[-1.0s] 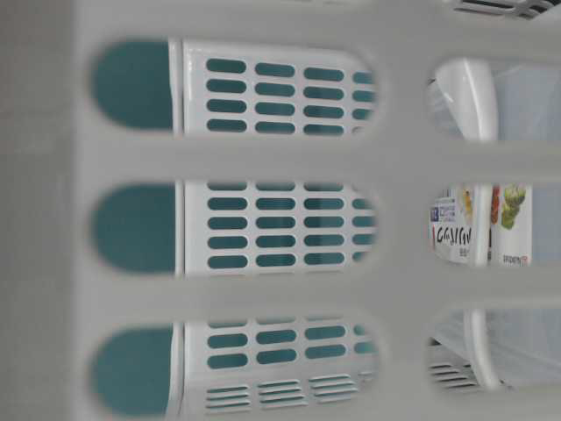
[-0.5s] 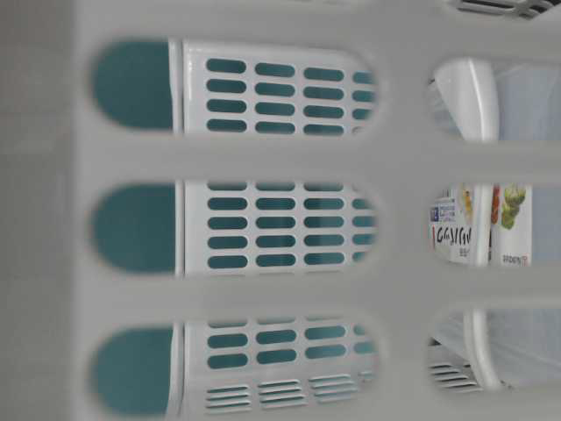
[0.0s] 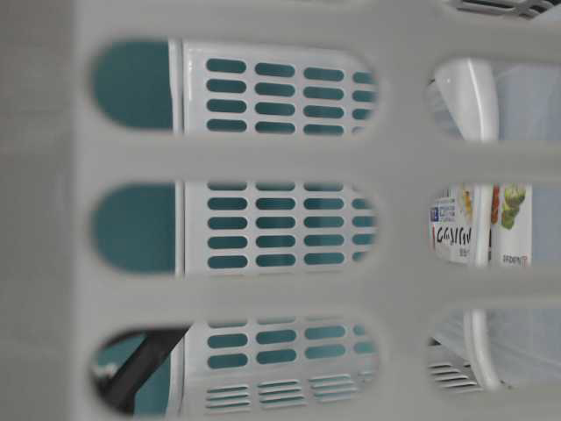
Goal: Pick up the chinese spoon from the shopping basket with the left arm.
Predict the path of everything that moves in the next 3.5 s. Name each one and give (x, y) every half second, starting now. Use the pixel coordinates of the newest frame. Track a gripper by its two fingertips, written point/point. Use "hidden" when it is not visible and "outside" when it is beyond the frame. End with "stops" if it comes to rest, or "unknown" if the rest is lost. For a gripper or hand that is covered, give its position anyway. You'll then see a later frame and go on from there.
white chinese spoon: (473, 210) (473, 210) (474, 210) (434, 210) (225, 205) hidden hidden hidden
black robot gripper: (209, 301)/(200, 294) (303, 247)/(295, 224) (508, 236)/(502, 216) (480, 215)/(479, 199) (263, 205)/(260, 191) outside outside outside

